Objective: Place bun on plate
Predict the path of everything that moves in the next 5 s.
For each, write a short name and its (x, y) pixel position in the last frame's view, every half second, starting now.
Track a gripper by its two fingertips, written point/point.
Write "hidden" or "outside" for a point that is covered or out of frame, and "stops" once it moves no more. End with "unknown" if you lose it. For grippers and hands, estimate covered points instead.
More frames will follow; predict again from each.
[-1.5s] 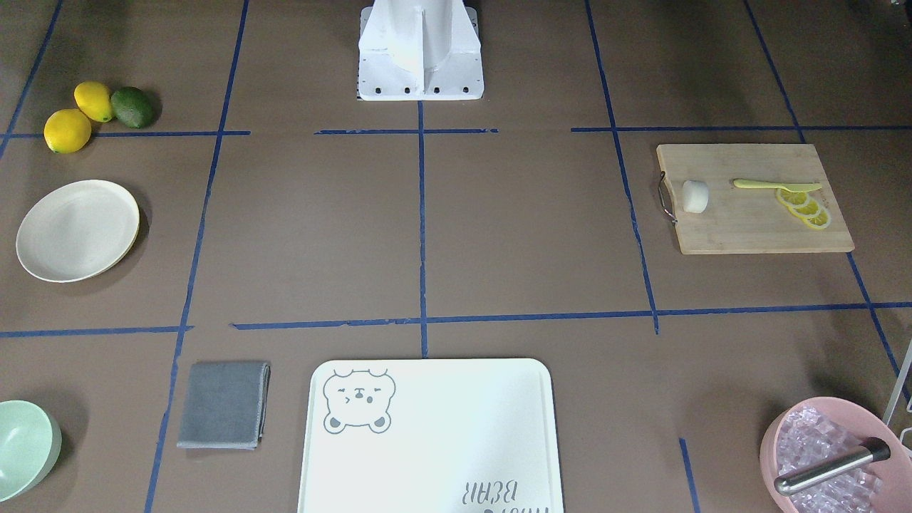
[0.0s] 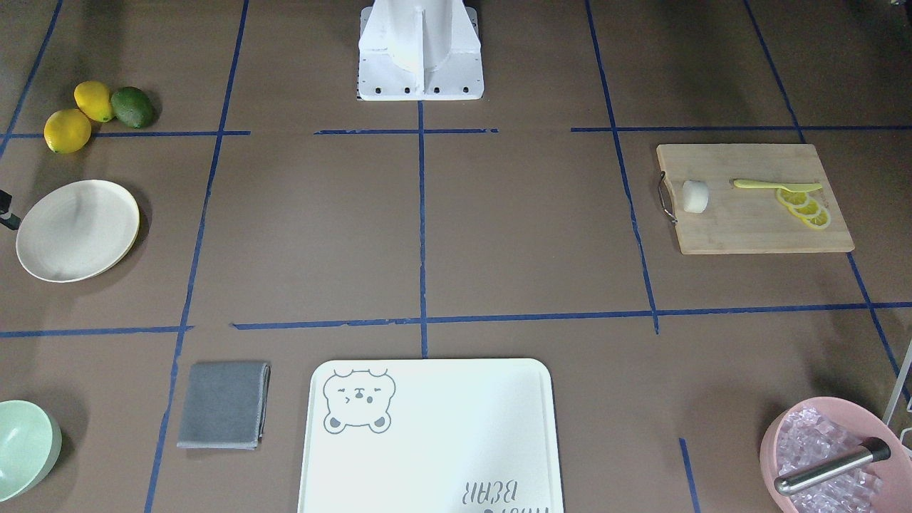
white round plate: (78, 231) (78, 231) (78, 231) (86, 233) (118, 240) (150, 248) (269, 252) (349, 249) (394, 241) (432, 235) (432, 235)
robot's right gripper: (20, 228)/outside (41, 231)/outside (38, 231)/outside (41, 231)/(14, 235) (37, 233)/(33, 234) (82, 246)/(79, 247) (203, 256)/(201, 257) (349, 239)/(347, 239) (381, 230)/(379, 230) (386, 229)/(374, 230) (370, 245)/(325, 246)

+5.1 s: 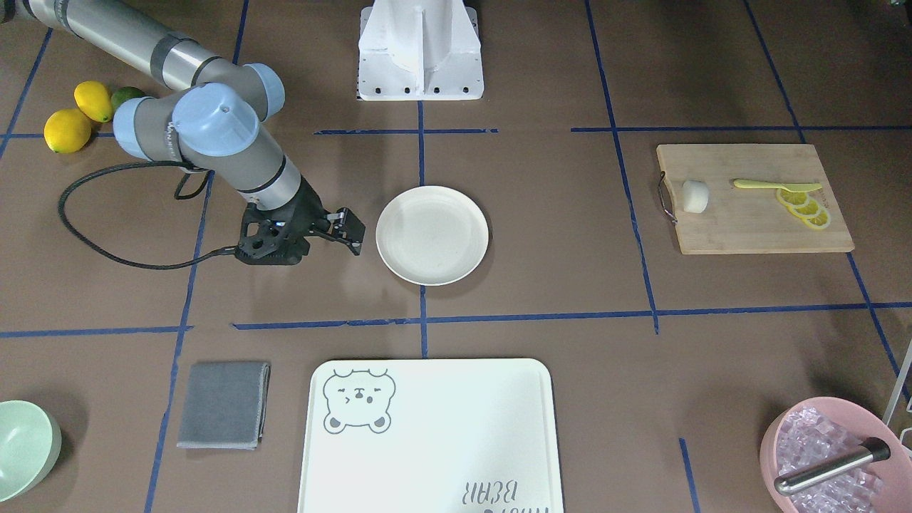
small white bun: (694, 197) (694, 197) (694, 197) (694, 197) (694, 197) (694, 197) (694, 197) (694, 197) (694, 197) (659, 201) (610, 207)
robot's left gripper: outside outside outside outside outside outside/(878, 171) (818, 200)/(770, 188) (737, 202)/(692, 194) (714, 204)/(672, 196) (695, 202)/(680, 199) (661, 201)/(649, 199)
robot's right gripper: (356, 251)/(309, 251) (218, 287)/(157, 290) outside outside outside outside outside stops

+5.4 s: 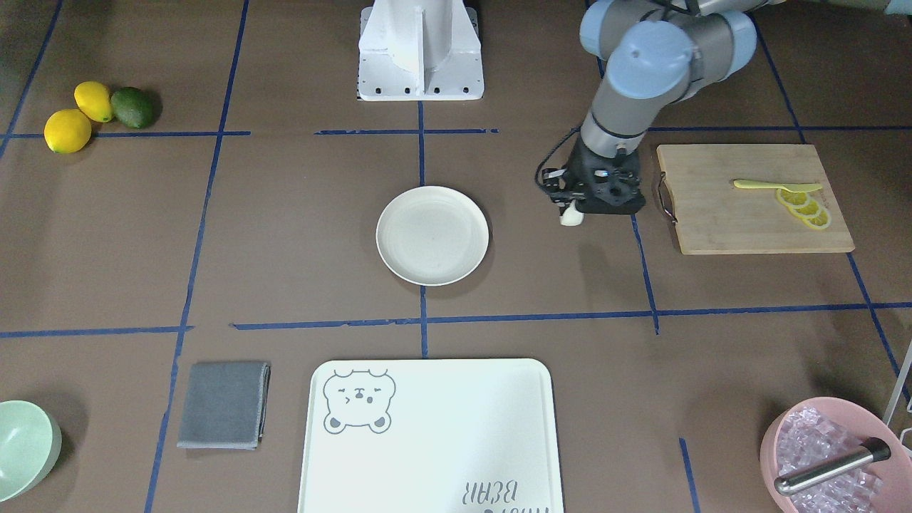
small white bun: (573, 211) (448, 226) (429, 231) stops
robot's left gripper: (575, 214)/(562, 214) (451, 235)/(438, 236) (434, 238)/(410, 240) (476, 233)/(425, 235) (651, 216)/(597, 207) (889, 213)/(830, 197) outside stops

